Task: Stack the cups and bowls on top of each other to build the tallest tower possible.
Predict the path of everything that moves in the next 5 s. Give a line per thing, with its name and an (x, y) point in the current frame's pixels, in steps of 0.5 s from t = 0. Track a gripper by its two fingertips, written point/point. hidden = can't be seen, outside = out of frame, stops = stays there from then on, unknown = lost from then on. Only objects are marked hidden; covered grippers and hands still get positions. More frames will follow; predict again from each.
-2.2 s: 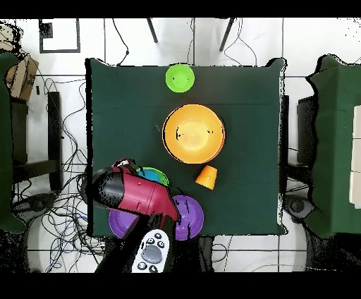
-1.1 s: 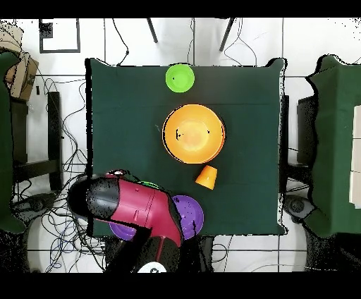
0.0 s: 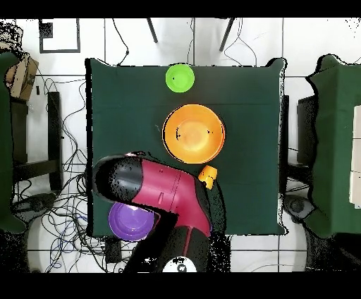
green bowl: hidden (157, 181) (149, 173) (138, 165) (143, 160) (162, 157) (167, 156) (168, 155) (169, 152) (170, 148) (171, 141)
blue bowl: hidden hidden (148, 170) (138, 164) (143, 159) (162, 156) (168, 155) (168, 153) (170, 151) (171, 146) (172, 140)
gripper: (151, 168)/(151, 168) (152, 160)/(152, 160) (143, 152)/(143, 152) (131, 145)/(131, 145) (132, 138)/(132, 138) (156, 136)/(156, 136) (162, 135)/(162, 135) (161, 133)/(161, 133) (161, 132)/(161, 132) (161, 128)/(161, 128) (162, 120)/(162, 120)

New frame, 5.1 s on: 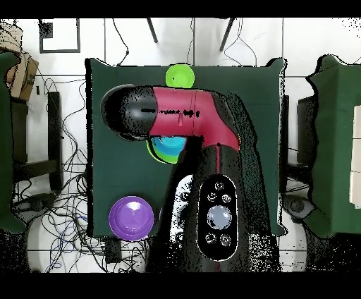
green bowl: (171, 140) (175, 140) (179, 135) (184, 129) (189, 127) (193, 127) (198, 128) (199, 130) stops
blue bowl: (172, 139) (177, 139) (180, 134) (185, 128) (190, 126) (194, 126) (197, 127) (198, 129) stops
gripper: (163, 119)/(163, 119) (167, 119)/(167, 119) (171, 116)/(171, 116) (177, 110)/(177, 111) (178, 109)/(178, 109) (181, 109)/(181, 109) (187, 110)/(187, 110) (186, 112)/(186, 113) stops

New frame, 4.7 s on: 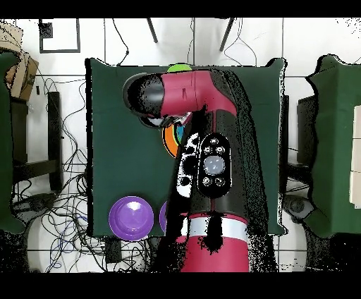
green bowl: (197, 131) (196, 131) (196, 132) (195, 130) (195, 125) (197, 120) stops
blue bowl: (196, 130) (195, 131) (195, 131) (194, 130) (195, 125) (197, 121) stops
large orange bowl: (193, 134) (193, 134) (193, 134) (193, 132) (196, 127) (198, 123) stops
gripper: (185, 114)/(185, 114) (185, 115)/(185, 115) (184, 116)/(184, 116) (184, 116)/(184, 116) (180, 112)/(189, 119) (180, 112)/(189, 119) (180, 111)/(190, 118) (180, 107)/(190, 115) (181, 101)/(191, 109) (181, 98)/(192, 106) (187, 91)/(198, 99)

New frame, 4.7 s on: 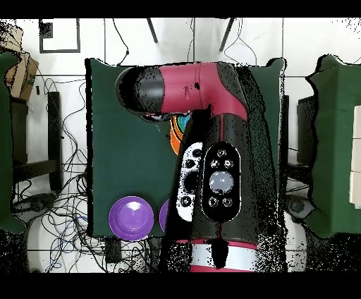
gripper: (182, 96)/(193, 104) (190, 90)/(201, 99) (200, 95)/(203, 98) (200, 95)/(200, 95) (198, 96)/(198, 96) (197, 97)/(197, 97) (195, 100)/(195, 100) (196, 105)/(196, 105) (199, 110)/(199, 110) (201, 113)/(201, 113) (201, 119)/(201, 119)

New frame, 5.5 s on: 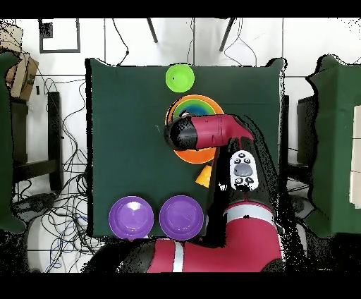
green bowl: (194, 120) (195, 121) (199, 121) (195, 121) (200, 121) (200, 120) (205, 123) (206, 131) (204, 143) (196, 150) (188, 144)
blue bowl: (194, 122) (195, 122) (198, 122) (195, 122) (199, 122) (199, 122) (202, 125) (204, 131) (204, 141) hidden hidden
large orange bowl: (195, 123) (196, 123) (201, 123) (196, 123) (201, 123) (201, 123) (205, 126) (205, 134) (203, 146) (197, 149) (189, 142)
gripper: (199, 120)/(199, 120) (198, 125)/(198, 125) (200, 126)/(200, 126) (205, 124)/(205, 124) (204, 128)/(204, 128) (202, 130)/(202, 130) (201, 133)/(201, 133) (199, 139)/(199, 139) (198, 142)/(198, 142) (197, 141)/(197, 141) (198, 133)/(198, 133)

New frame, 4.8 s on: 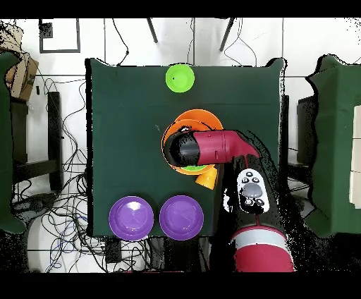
green bowl: (190, 149) (184, 135) (184, 132) (188, 126) (187, 125) (188, 125) (188, 125) (187, 125) (184, 133) (189, 147) (192, 152)
large orange bowl: (191, 147) (187, 134) (187, 131) (191, 126) (190, 126) (190, 126) (190, 126) (189, 127) (187, 135) (191, 147) (193, 149)
gripper: (198, 137)/(198, 137) (197, 130)/(197, 130) (197, 126)/(197, 126) (202, 126)/(202, 126) (206, 125)/(206, 125) (202, 127)/(202, 127) (195, 130)/(195, 130) (194, 134)/(194, 134) (197, 136)/(197, 136) (200, 139)/(200, 139) (202, 139)/(202, 139)

